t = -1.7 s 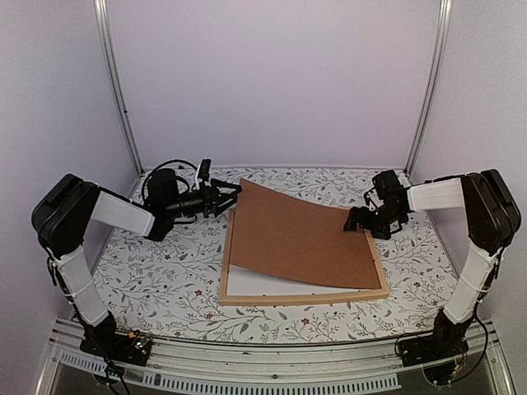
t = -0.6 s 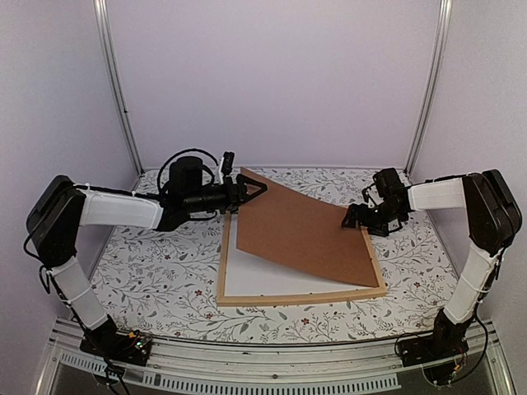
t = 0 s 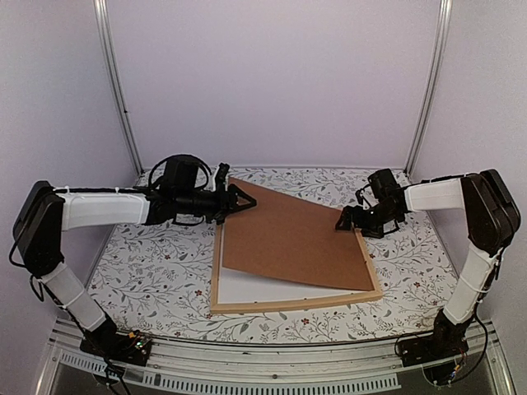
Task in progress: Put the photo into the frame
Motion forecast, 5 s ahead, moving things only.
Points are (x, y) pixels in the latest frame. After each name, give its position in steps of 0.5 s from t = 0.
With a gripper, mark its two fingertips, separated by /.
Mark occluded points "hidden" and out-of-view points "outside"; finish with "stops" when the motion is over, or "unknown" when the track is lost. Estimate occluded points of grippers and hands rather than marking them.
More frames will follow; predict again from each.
brown backing board: (293, 235) (291, 234) (286, 231) (283, 229) (282, 224) (282, 225) (284, 230) (292, 237) (294, 244) stops
robot's left gripper: (244, 211)/(255, 203) (239, 216)/(241, 215) (235, 209)/(236, 209) (225, 211)/(225, 211) (223, 204)/(223, 204) (221, 211)/(221, 211) (222, 219)/(222, 218) (217, 235)/(221, 225) (202, 222)/(213, 215) (201, 230)/(213, 224) (206, 236)/(219, 230)
robot's right gripper: (337, 228)/(360, 234) (338, 231)/(362, 237) (344, 217)/(366, 225) (343, 217)/(359, 226) (341, 215)/(350, 224) (349, 215)/(351, 220) (352, 215)/(352, 216) (361, 218)/(361, 219) (359, 228)/(359, 228) stops

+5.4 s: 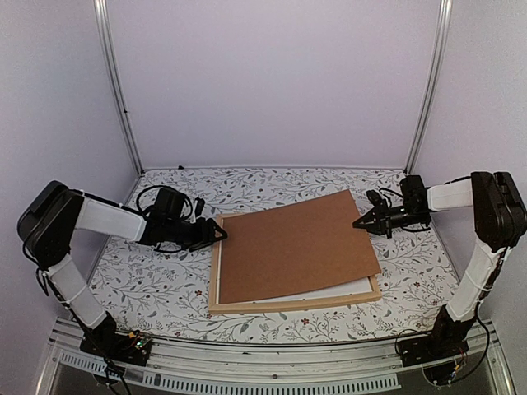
robot's left gripper: (213, 242)/(227, 236) (214, 242)/(227, 236) (216, 241)/(230, 235) (218, 241)/(232, 236) (219, 242)/(233, 236) (218, 242)/(233, 237) (214, 246)/(230, 241) (212, 247)/(228, 243) (210, 246)/(227, 242) (211, 245)/(227, 242) (217, 250)/(233, 246)
robot's right gripper: (355, 226)/(355, 226) (352, 227)/(352, 228) (350, 238)/(353, 242) (346, 236)/(356, 244) (345, 234)/(360, 241) (346, 235)/(362, 242) (350, 236)/(367, 241) (355, 230)/(372, 234) (365, 229)/(382, 233) (364, 233)/(381, 236) (359, 235)/(376, 237)

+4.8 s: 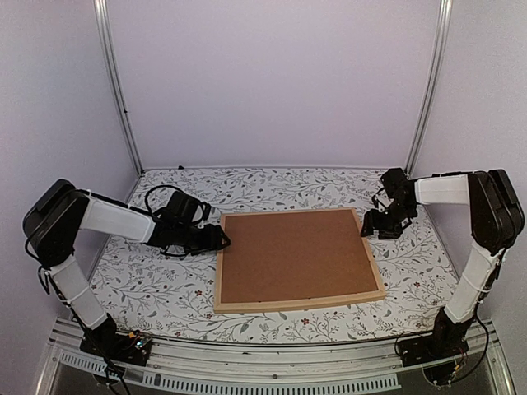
robot's left gripper: (214, 247)/(230, 243) (218, 248)/(234, 244) (217, 243)/(234, 240) (217, 243)/(235, 241) (216, 242)/(235, 242) (219, 242)/(238, 243) (216, 227)/(235, 227) (219, 228)/(238, 230) (219, 228)/(239, 230) (220, 214)/(241, 217) (250, 201)/(267, 208)
robot's right gripper: (361, 235)/(378, 237) (358, 235)/(375, 237) (356, 235)/(373, 234) (355, 236)/(373, 232) (354, 236)/(374, 230) (343, 222)/(365, 222) (344, 211)/(367, 214) (342, 219)/(364, 222) (342, 222)/(363, 224) (347, 227)/(372, 231) (356, 238)/(377, 242)

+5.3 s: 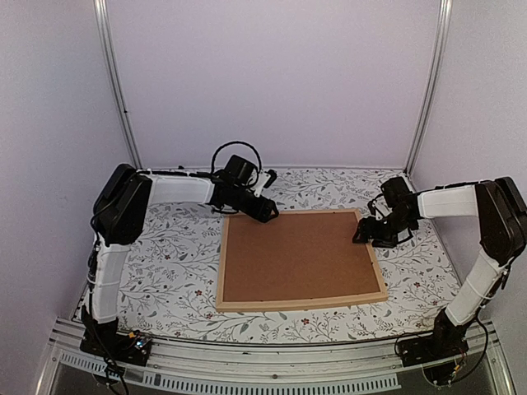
brown backing board: (298, 254) (298, 254) (300, 259) (301, 262) (300, 265) (300, 266) (300, 266) (300, 267) (300, 267) (300, 267) (300, 262)
wooden picture frame: (298, 256) (298, 256) (300, 260) stops
robot's left gripper: (261, 207)/(276, 214) (251, 211)/(267, 220) (253, 220)/(264, 227) (250, 227)/(258, 234) (247, 235)/(253, 242) (246, 236)/(255, 246) (234, 238)/(248, 251) (221, 236)/(236, 245) (214, 231)/(231, 239) (216, 226)/(233, 232) (222, 232)/(237, 237)
robot's right gripper: (354, 240)/(373, 244) (352, 241)/(371, 245) (351, 239)/(370, 243) (347, 231)/(364, 235) (343, 226)/(359, 230) (342, 224)/(357, 229) (340, 223)/(356, 228) (340, 227)/(360, 232) (355, 246)/(377, 251) (370, 255)/(384, 260) (369, 243)/(374, 245)

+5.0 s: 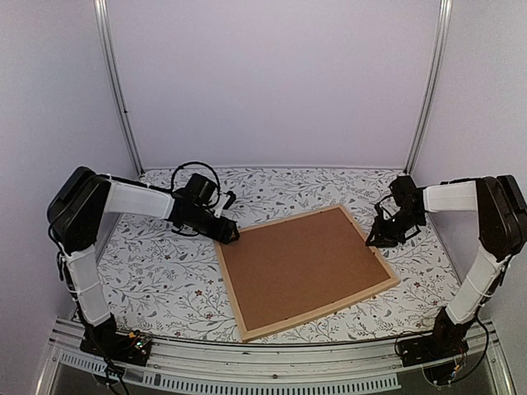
brown backing board: (301, 262) (303, 256) (308, 259) (308, 259) (308, 259) (308, 259) (308, 259) (307, 258) (307, 257) stops
wooden picture frame: (301, 263) (303, 258) (308, 261) (308, 261) (308, 261) (308, 261) (308, 261) (307, 259) (307, 258) stops
robot's left gripper: (222, 232)/(237, 237) (215, 253)/(228, 258) (223, 243)/(238, 249) (240, 245)/(254, 249) (243, 256)/(257, 261) (236, 254)/(252, 259) (240, 256)/(255, 261) (246, 259)/(259, 264) (234, 253)/(251, 259) (241, 257)/(256, 263) (247, 259)/(261, 264)
robot's right gripper: (369, 243)/(374, 245) (349, 210)/(356, 212) (347, 190)/(365, 195) (364, 222)/(385, 229) (357, 230)/(376, 240) (367, 230)/(389, 239) (366, 239)/(387, 249) (361, 240)/(381, 250) (359, 238)/(379, 248) (359, 236)/(378, 247) (360, 233)/(379, 243)

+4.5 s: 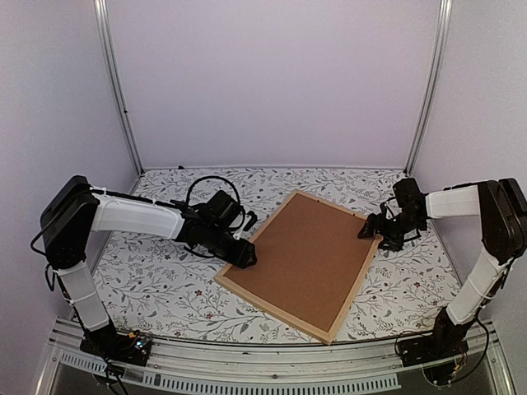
brown backing board: (307, 256) (311, 255) (315, 255) (312, 255) (306, 256) (305, 256) (302, 255) (296, 252) stops
wooden picture frame: (307, 258) (311, 257) (315, 256) (312, 257) (306, 258) (305, 258) (302, 256) (296, 254) stops
robot's left gripper: (241, 257)/(256, 263) (247, 259)/(261, 264) (256, 264)/(270, 273) (271, 272)/(284, 285) (256, 259)/(274, 271) (229, 221)/(250, 225) (240, 231)/(259, 233) (237, 247)/(252, 249) (225, 222)/(243, 222) (223, 209)/(240, 209) (224, 212)/(241, 213)
robot's right gripper: (359, 236)/(378, 246) (360, 233)/(379, 243) (360, 227)/(380, 237) (353, 226)/(372, 234) (348, 227)/(367, 236) (350, 223)/(371, 231) (347, 224)/(366, 232) (330, 213)/(347, 219) (327, 210)/(345, 215) (330, 209)/(349, 213) (331, 215)/(350, 219)

